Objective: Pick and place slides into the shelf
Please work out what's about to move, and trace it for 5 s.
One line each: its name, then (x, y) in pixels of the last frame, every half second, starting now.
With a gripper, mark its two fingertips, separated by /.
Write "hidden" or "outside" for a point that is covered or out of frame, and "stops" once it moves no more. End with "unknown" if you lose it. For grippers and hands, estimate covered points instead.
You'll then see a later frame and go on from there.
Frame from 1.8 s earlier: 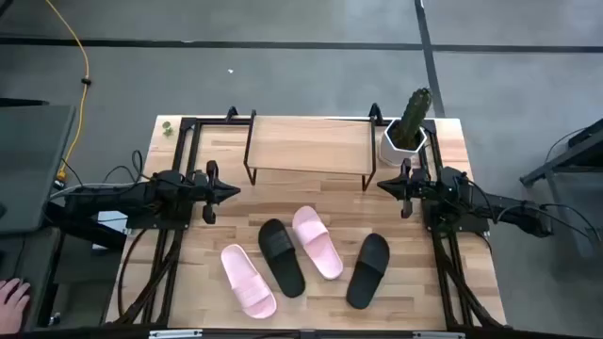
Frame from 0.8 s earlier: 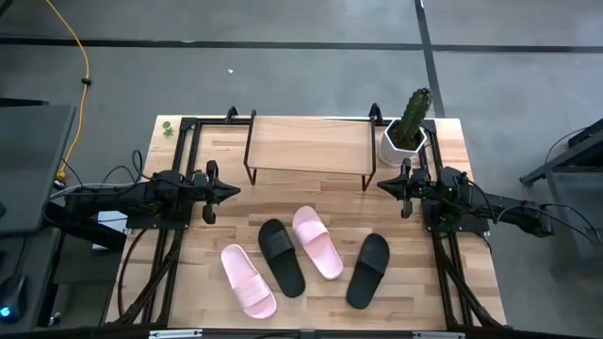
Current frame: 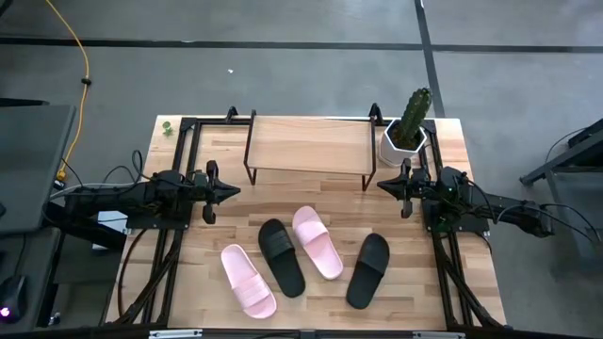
robot's left gripper: (240, 191)/(240, 191) (240, 191)/(240, 191) (240, 191)/(240, 191) (240, 191)/(240, 191) (240, 191)/(240, 191) (240, 190)/(240, 190) (239, 183)/(239, 183) (228, 176)/(228, 176) (217, 152)/(217, 152) (234, 144)/(234, 144) (241, 145)/(241, 145)
robot's right gripper: (377, 184)/(377, 184) (377, 184)/(377, 184) (377, 184)/(377, 184) (377, 183)/(377, 183) (377, 183)/(377, 183) (377, 183)/(377, 183) (377, 183)/(377, 183) (385, 179)/(385, 179) (409, 164)/(409, 164) (403, 157)/(403, 157) (385, 163)/(385, 163)

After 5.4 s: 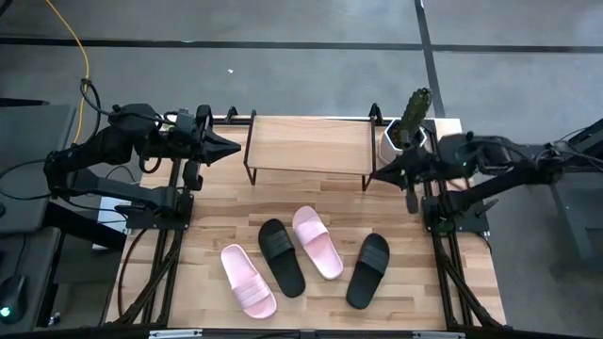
robot's right gripper: (369, 178)/(369, 178) (359, 210)/(359, 210) (356, 238)/(356, 238) (362, 253)/(362, 253) (363, 267)/(363, 267) (365, 281)/(365, 280) (363, 286)/(363, 284) (366, 278)/(366, 271) (367, 273)/(367, 262) (369, 267)/(369, 256) (372, 264)/(373, 254)

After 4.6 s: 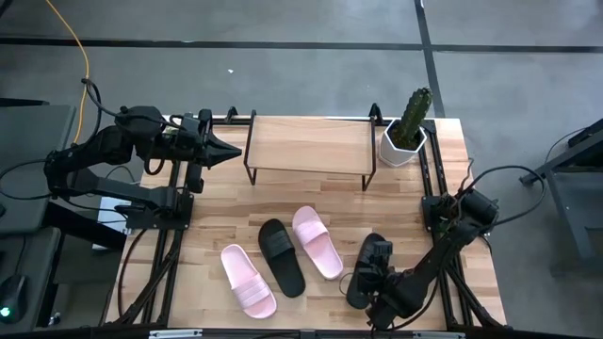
black slide sandal: (368, 270) (369, 270) (370, 269) (373, 264) (375, 257) (374, 249) (363, 231) (356, 210) (356, 184) (361, 163) (355, 156)
robot's right gripper: (369, 268)/(369, 257) (373, 262)/(374, 252) (372, 258)/(373, 253) (374, 251)/(374, 251) (378, 241)/(378, 241) (377, 230)/(377, 230) (364, 213)/(364, 213) (352, 195)/(352, 195) (357, 170)/(357, 170) (365, 145)/(365, 145) (356, 136)/(356, 136)

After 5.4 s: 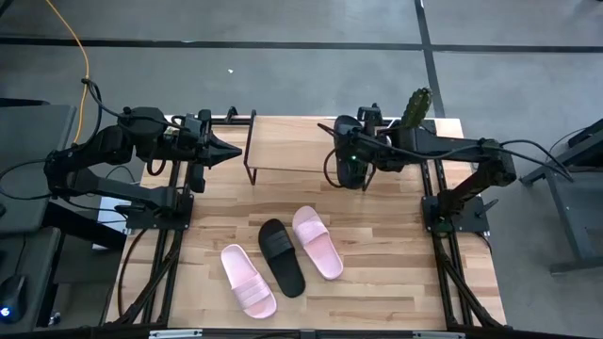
robot's right gripper: (349, 133)/(349, 133) (352, 130)/(352, 130) (354, 131)/(354, 131) (356, 132)/(356, 132) (354, 136)/(354, 136) (357, 130)/(357, 130) (359, 133)/(359, 133) (359, 137)/(359, 136) (360, 142)/(361, 136) stops

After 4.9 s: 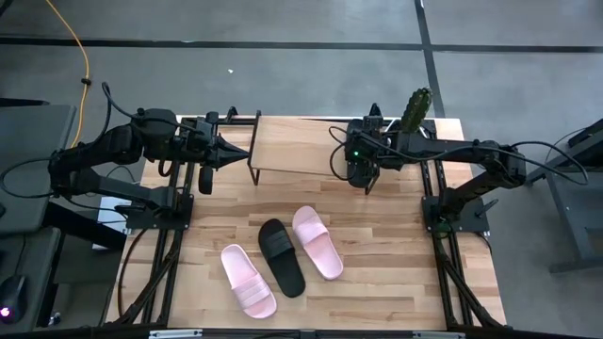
robot's left gripper: (249, 155)/(249, 155) (249, 155)/(249, 155) (249, 155)/(249, 155) (249, 155)/(249, 155) (249, 155)/(249, 155) (250, 168)/(250, 168) (252, 188)/(252, 189) (251, 203)/(251, 204) (251, 211)/(252, 217) (254, 218)/(254, 224) (261, 234)/(262, 240)
robot's right gripper: (361, 146)/(361, 138) (360, 149)/(361, 142) (358, 154)/(359, 147) (351, 169)/(352, 162) (337, 199)/(336, 191) (331, 212)/(330, 204) (332, 217)/(331, 209) stops

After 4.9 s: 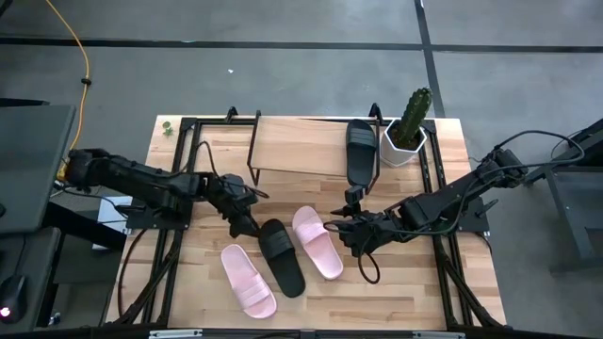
robot's left gripper: (259, 231)/(260, 237) (262, 233)/(263, 240) (264, 233)/(265, 240) (265, 237)/(267, 243) (267, 243)/(268, 249) (267, 242)/(268, 249) (271, 246)/(271, 252) (271, 249)/(271, 250) (271, 249)/(271, 250) (272, 250)/(272, 250) (275, 252)/(275, 252)

